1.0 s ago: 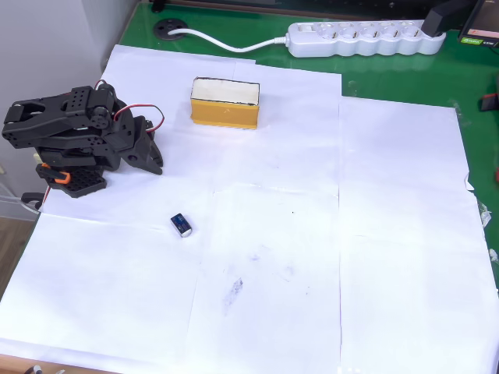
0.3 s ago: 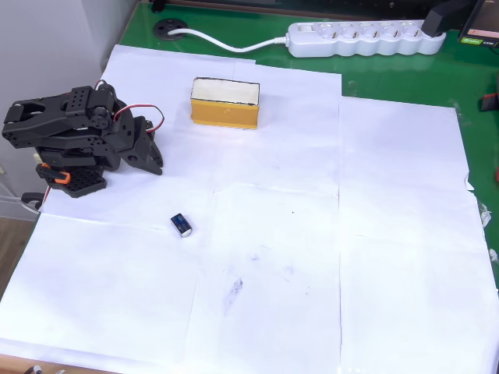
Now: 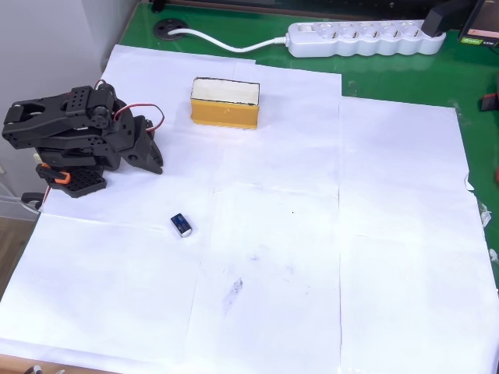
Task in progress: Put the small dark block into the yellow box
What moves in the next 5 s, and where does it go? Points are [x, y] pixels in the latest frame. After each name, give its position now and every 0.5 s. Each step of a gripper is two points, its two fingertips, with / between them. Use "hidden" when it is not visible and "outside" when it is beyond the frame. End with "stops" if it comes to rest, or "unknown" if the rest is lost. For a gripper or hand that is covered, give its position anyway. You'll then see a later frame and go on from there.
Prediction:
black gripper: [161, 173]/[162, 166] [161, 175]/[162, 168] [161, 171]/[165, 161] [174, 182]/[183, 172] [174, 199]/[190, 186] [171, 213]/[189, 198] [168, 227]/[188, 210] [167, 236]/[187, 219] [170, 236]/[187, 221] [173, 237]/[187, 224] [170, 225]/[184, 213]

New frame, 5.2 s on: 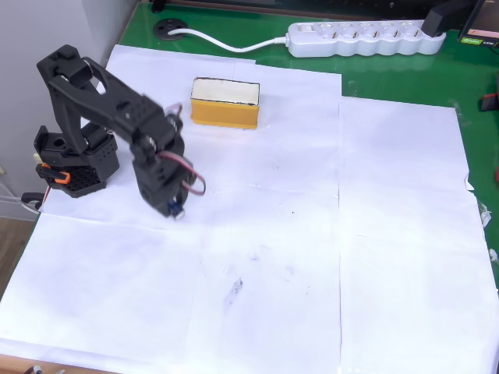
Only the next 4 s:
small dark block: [175, 208] [196, 133] [220, 62] [225, 77] hidden hidden hidden hidden hidden
black gripper: [167, 216]/[182, 204] [191, 144]/[201, 130] [218, 74]/[221, 58] [224, 88]/[227, 72] [227, 89]/[227, 64] [220, 95]/[216, 59] [195, 124]/[191, 90] [171, 165]/[172, 157] [160, 175]/[161, 168]

